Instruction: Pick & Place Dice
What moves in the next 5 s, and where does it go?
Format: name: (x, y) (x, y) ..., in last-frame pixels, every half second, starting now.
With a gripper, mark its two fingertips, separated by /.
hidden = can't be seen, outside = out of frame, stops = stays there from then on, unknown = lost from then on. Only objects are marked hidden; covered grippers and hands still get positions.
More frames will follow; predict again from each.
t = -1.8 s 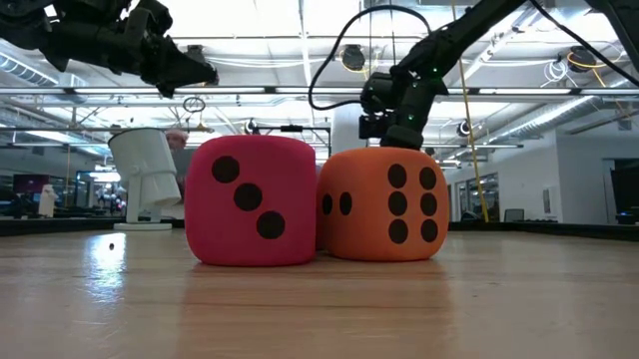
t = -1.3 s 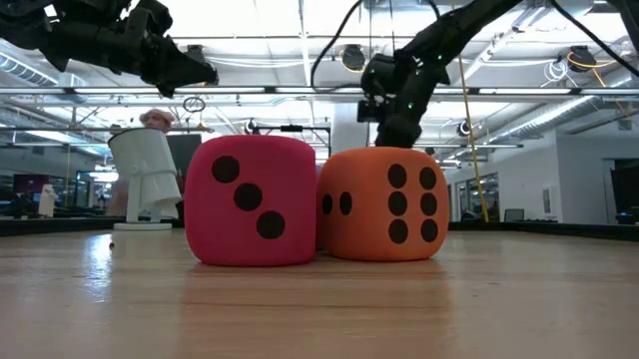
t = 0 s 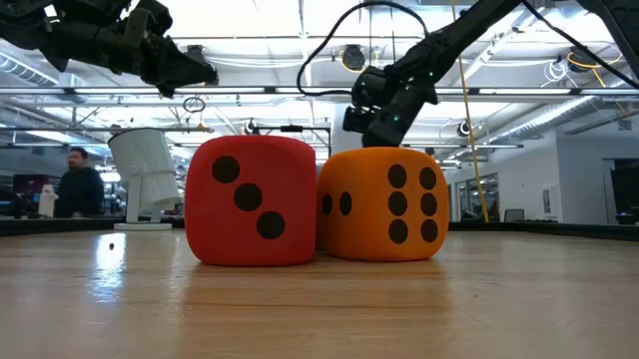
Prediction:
robot's left gripper: (215, 76)/(215, 75) (215, 76)/(215, 75) (215, 76)/(215, 75) (215, 77)/(215, 76) (215, 77)/(215, 77) (215, 77)/(215, 77) (215, 77)/(215, 77) (215, 77)/(215, 77) (216, 80)/(216, 80) (218, 88)/(218, 87) (253, 126)/(253, 126)
robot's right gripper: (356, 184)/(355, 187) (343, 163)/(344, 163) (358, 167)/(357, 168) (372, 172)/(363, 170) (375, 191)/(366, 190) (378, 213)/(371, 212) (373, 191)/(366, 193) (360, 188)/(358, 182) (337, 175)/(336, 173) (329, 203)/(327, 202) (319, 208)/(316, 206)

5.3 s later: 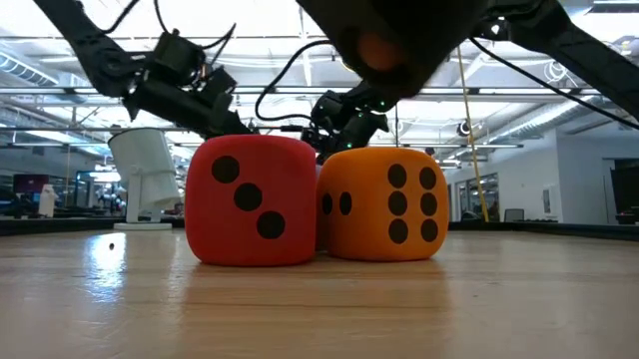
robot's left gripper: (266, 144)/(266, 144) (276, 153)/(277, 152) (267, 154)/(267, 154) (266, 156)/(266, 155) (237, 192)/(237, 192) (247, 208)/(247, 208) (271, 207)/(271, 207) (277, 201)/(277, 201) (276, 202)/(276, 202) (269, 209)/(270, 209) (283, 204)/(283, 204)
robot's right gripper: (309, 205)/(306, 202) (306, 193)/(305, 186) (300, 178)/(300, 177) (287, 160)/(291, 161) (343, 170)/(347, 170) (353, 192)/(353, 192) (342, 195)/(342, 195) (328, 195)/(328, 195) (331, 198)/(331, 198) (345, 180)/(345, 180) (336, 191)/(336, 191)

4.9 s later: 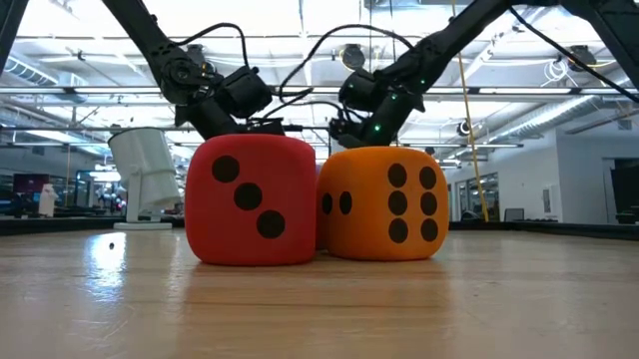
robot's left gripper: (281, 205)/(281, 205) (284, 203)/(284, 203) (276, 192)/(276, 192) (259, 101)/(259, 101) (210, 70)/(209, 70) (204, 59)/(204, 58) (206, 65)/(206, 65) (205, 69)/(205, 68) (205, 72)/(204, 71) stops
robot's right gripper: (340, 193)/(340, 193) (333, 190)/(333, 190) (335, 178)/(335, 178) (333, 103)/(333, 103) (389, 58)/(389, 58) (396, 78)/(396, 78) (392, 104)/(392, 105) (390, 76)/(378, 91) (390, 98)/(363, 130) (411, 109)/(365, 140) (407, 170)/(359, 177)

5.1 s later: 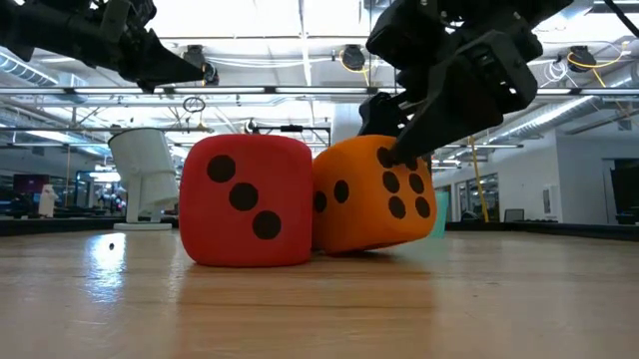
large orange foam die: (370, 194) (393, 202) (397, 202) (392, 203) (381, 195) (377, 173) (374, 145) (365, 109) (362, 161) (358, 198) (348, 209)
translucent teal plastic box: (385, 214) hidden hidden hidden (385, 214) (385, 214) (385, 214) (385, 214) (383, 214) (378, 214) (372, 214)
robot's right gripper: (404, 171)/(357, 178) (475, 186)/(407, 196) (451, 158)/(392, 161) (426, 124)/(373, 140) (411, 168)/(373, 178) (414, 180)/(365, 173) (385, 122)/(360, 110) (368, 101)/(372, 86) (360, 163)/(360, 151) (358, 188)/(356, 174) (348, 203)/(346, 189)

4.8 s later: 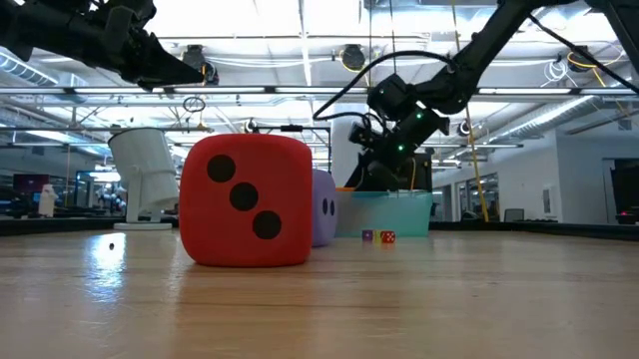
large orange foam die: (349, 208) (345, 209) (342, 208) (341, 210) (340, 210) (336, 210) (335, 210) (335, 210) (337, 210) (340, 210) (344, 210)
robot's right gripper: (349, 202)/(348, 188) (345, 197)/(341, 182) (343, 184)/(343, 164) (350, 173)/(351, 152) (365, 192)/(372, 175) (355, 193)/(364, 177) (376, 175)/(378, 156) (419, 191)/(403, 182) (422, 208)/(407, 200) (417, 214)/(413, 211) (405, 210)/(404, 210)

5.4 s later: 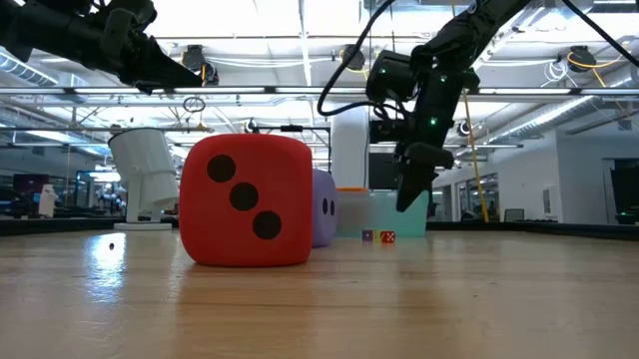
robot's left gripper: (202, 82)/(202, 82) (202, 82)/(202, 82) (202, 84)/(202, 83) (201, 84)/(201, 84) (209, 118)/(209, 118) (237, 128)/(237, 128) (231, 139)/(231, 139) (227, 141)/(226, 141) stops
robot's right gripper: (400, 209)/(399, 208) (399, 210)/(396, 207) (374, 163)/(372, 159) (361, 104)/(361, 110) (374, 119)/(374, 120) (370, 114)/(370, 115) (330, 117)/(330, 116) (316, 141)/(292, 146) (322, 136)/(278, 136) (317, 163)/(273, 164) (320, 179)/(277, 188)

